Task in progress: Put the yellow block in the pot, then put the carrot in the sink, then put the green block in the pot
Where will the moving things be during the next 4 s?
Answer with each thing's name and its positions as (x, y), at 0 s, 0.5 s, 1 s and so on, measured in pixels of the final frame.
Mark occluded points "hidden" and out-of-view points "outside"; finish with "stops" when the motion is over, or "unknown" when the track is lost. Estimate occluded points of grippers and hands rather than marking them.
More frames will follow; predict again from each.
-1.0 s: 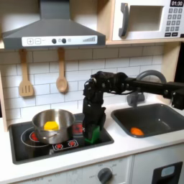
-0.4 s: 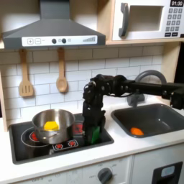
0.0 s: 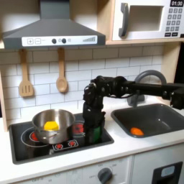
green block: (93, 134) (89, 123) (85, 112) (76, 108) (69, 111) (65, 112) (65, 113) (64, 117) (62, 124)
yellow block: (51, 127) (51, 127) (51, 127) (51, 127) (51, 127) (51, 127) (51, 127) (49, 127) (47, 127)
gripper: (93, 133) (94, 117) (86, 109) (75, 107) (69, 110) (64, 110) (63, 110) (67, 110) (67, 111)

